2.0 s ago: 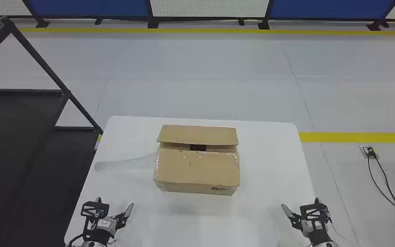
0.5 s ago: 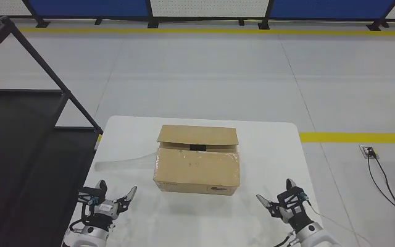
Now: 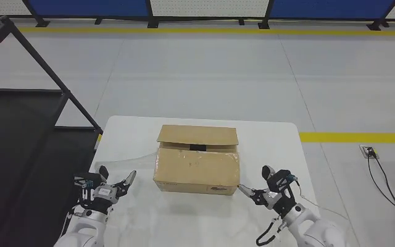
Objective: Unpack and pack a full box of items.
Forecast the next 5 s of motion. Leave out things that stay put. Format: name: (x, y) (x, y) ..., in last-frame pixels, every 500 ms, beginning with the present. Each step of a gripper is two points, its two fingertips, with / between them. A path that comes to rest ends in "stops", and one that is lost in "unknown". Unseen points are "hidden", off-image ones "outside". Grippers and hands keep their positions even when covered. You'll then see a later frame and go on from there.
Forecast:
left gripper: (102, 166)/(135, 171) (103, 164)/(135, 169) (109, 158)/(139, 162) (113, 159)/(142, 163) (116, 158)/(145, 162) (120, 155)/(148, 160) (131, 163)/(156, 176) (136, 174)/(159, 193) (139, 177)/(161, 196) (140, 177)/(163, 197) (142, 178)/(165, 198)
right gripper: (238, 185)/(266, 165) (235, 174)/(260, 156) (235, 161)/(253, 147) (234, 163)/(243, 149) (236, 168)/(240, 151) (240, 194)/(236, 168) (236, 221)/(232, 189) (236, 219)/(231, 190) (236, 186)/(234, 172) (229, 172)/(230, 164) (213, 149)/(221, 152)

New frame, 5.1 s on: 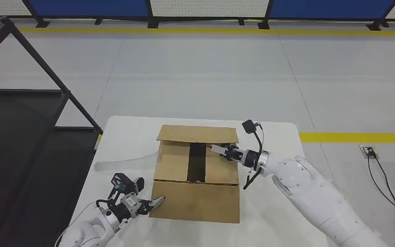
left gripper: (142, 178)/(165, 198) (144, 177)/(167, 198) (144, 177)/(167, 198) (144, 177)/(167, 198) (144, 177)/(167, 198) (144, 177)/(167, 198) (144, 179)/(167, 198) (144, 179)/(167, 198) (124, 172)/(149, 181) (117, 169)/(144, 174) (117, 169)/(144, 174)
right gripper: (210, 146)/(220, 150) (212, 129)/(222, 135) (212, 125)/(223, 132) (211, 120)/(222, 128) (210, 113)/(222, 122) (212, 106)/(223, 118) (210, 108)/(220, 118) (211, 105)/(222, 116) (198, 109)/(208, 118) (189, 119)/(201, 125) (189, 119)/(201, 125)

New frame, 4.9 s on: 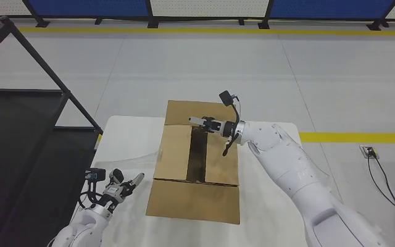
left gripper: (117, 169)/(144, 174) (117, 169)/(144, 174) (117, 169)/(144, 174) (118, 168)/(146, 173) (122, 168)/(150, 174) (128, 169)/(153, 176) (121, 171)/(149, 179) (127, 168)/(156, 179) (131, 164)/(161, 176) (117, 158)/(150, 166) (99, 166)/(131, 170)
right gripper: (189, 119)/(201, 125) (189, 119)/(201, 125) (183, 133)/(193, 139) (181, 140)/(189, 145) (180, 142)/(188, 147) (178, 143)/(189, 148) (171, 142)/(184, 147) (160, 141)/(174, 147) (151, 142)/(165, 147) (148, 149)/(161, 150) (165, 137)/(174, 139)

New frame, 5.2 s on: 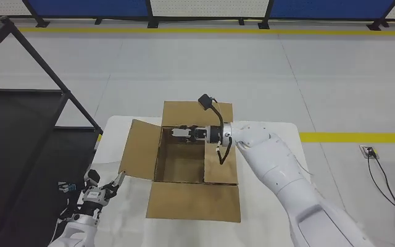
left gripper: (92, 170)/(123, 172) (99, 174)/(129, 176) (99, 176)/(128, 177) (89, 171)/(122, 173) (75, 165)/(115, 169) (132, 155)/(165, 167) (178, 146)/(204, 165) (178, 147)/(204, 162) (175, 148)/(198, 153) (184, 152)/(205, 151) (199, 156)/(219, 153)
right gripper: (172, 132)/(180, 134) (184, 134)/(189, 129) (188, 139)/(191, 133) (190, 140)/(194, 133) (193, 141)/(196, 133) (226, 146)/(225, 140) (252, 150)/(248, 145) (254, 151)/(250, 146) (254, 151)/(250, 146) (260, 152)/(255, 147) (268, 153)/(263, 147)

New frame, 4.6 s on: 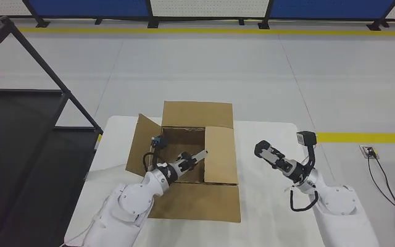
left gripper: (186, 153)/(207, 151) (202, 157)/(222, 154) (218, 153)/(238, 150) (238, 157)/(256, 154) (257, 160)/(275, 158) (231, 137)/(252, 134) (186, 120)/(205, 113) (119, 145)/(119, 131) (109, 151)/(106, 135) (97, 159)/(89, 143) (90, 169)/(80, 154)
right gripper: (261, 153)/(257, 147) (270, 153)/(264, 148) (282, 151)/(274, 146) (310, 153)/(296, 149) (337, 155)/(319, 153) (324, 145)/(312, 141) (288, 138)/(289, 128) (222, 150)/(244, 126) (212, 154)/(232, 131) (198, 166)/(217, 145) (197, 171)/(214, 153)

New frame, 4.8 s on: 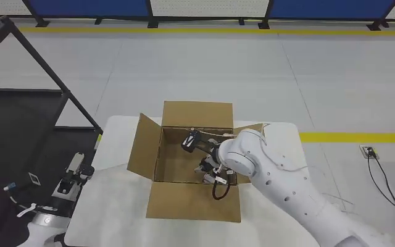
cylindrical metal part: (217, 171) hidden hidden hidden hidden hidden hidden hidden hidden hidden (276, 160)
right gripper: (195, 170)/(213, 152) (199, 172)/(216, 155) (203, 173)/(218, 158) (206, 174)/(221, 160) (207, 174)/(221, 162) (208, 175)/(222, 164) (210, 174)/(222, 166) (208, 168)/(218, 161) (216, 162)/(226, 156) (247, 159)/(256, 154) (272, 161)/(280, 156)

